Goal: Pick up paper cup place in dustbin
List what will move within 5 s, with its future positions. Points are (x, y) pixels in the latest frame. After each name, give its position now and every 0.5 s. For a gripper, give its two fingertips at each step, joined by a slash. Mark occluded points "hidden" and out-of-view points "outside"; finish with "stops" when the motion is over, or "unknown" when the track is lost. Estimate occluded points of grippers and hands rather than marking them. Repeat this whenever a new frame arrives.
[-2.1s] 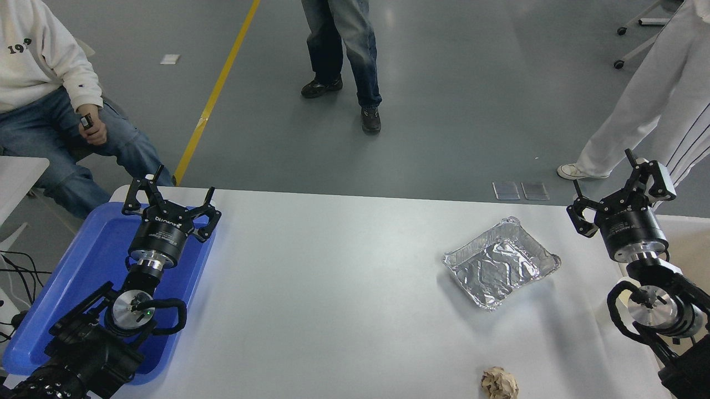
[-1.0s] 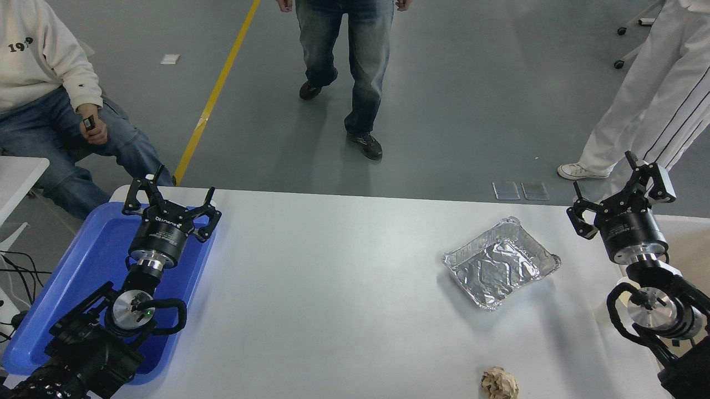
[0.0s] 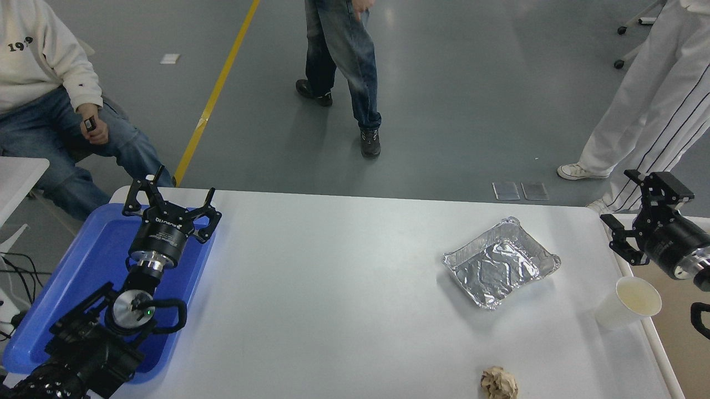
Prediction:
robot's right gripper: (621, 173)/(599, 214) (642, 194)/(637, 241) (642, 250)/(664, 298) (653, 253)/(708, 281) (646, 209)/outside (597, 182)/(659, 174) (611, 185)/(676, 180) (643, 186)/outside (655, 206)/outside (652, 226)/outside (644, 248)/(706, 246)

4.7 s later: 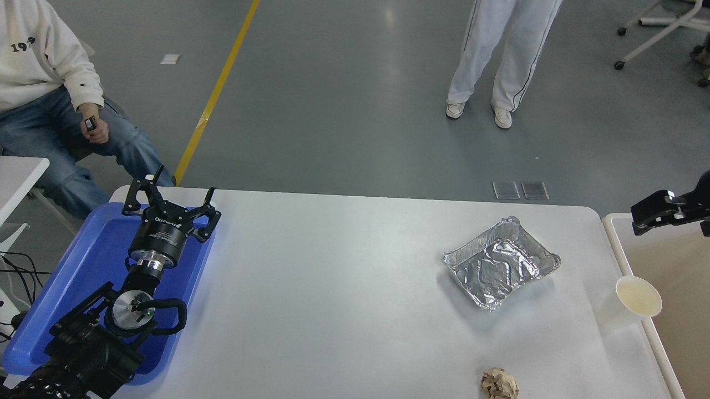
white paper cup: (628, 304) (628, 304) (628, 304) (628, 304) (628, 304) (628, 304) (627, 304) (625, 305) (642, 287) (668, 235) (694, 171)
robot's right gripper: (643, 234)/(709, 235) (641, 264)/(700, 262) (653, 291)/outside (645, 297)/(700, 301) (638, 301)/(691, 306) (641, 307)/(675, 312) (654, 314)/(654, 314) (647, 320)/(647, 320) (664, 304)/(664, 304) (699, 245)/(699, 245) outside

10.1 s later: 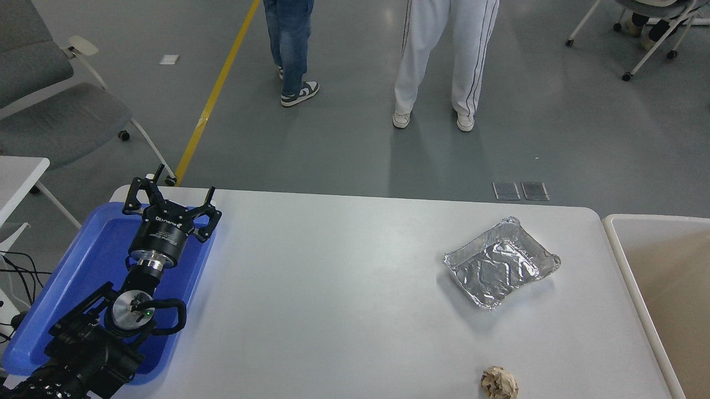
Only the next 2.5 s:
robot's right gripper: outside outside (695, 293)/outside (666, 276)/outside (632, 228)/(696, 237) (632, 180)/(702, 178)

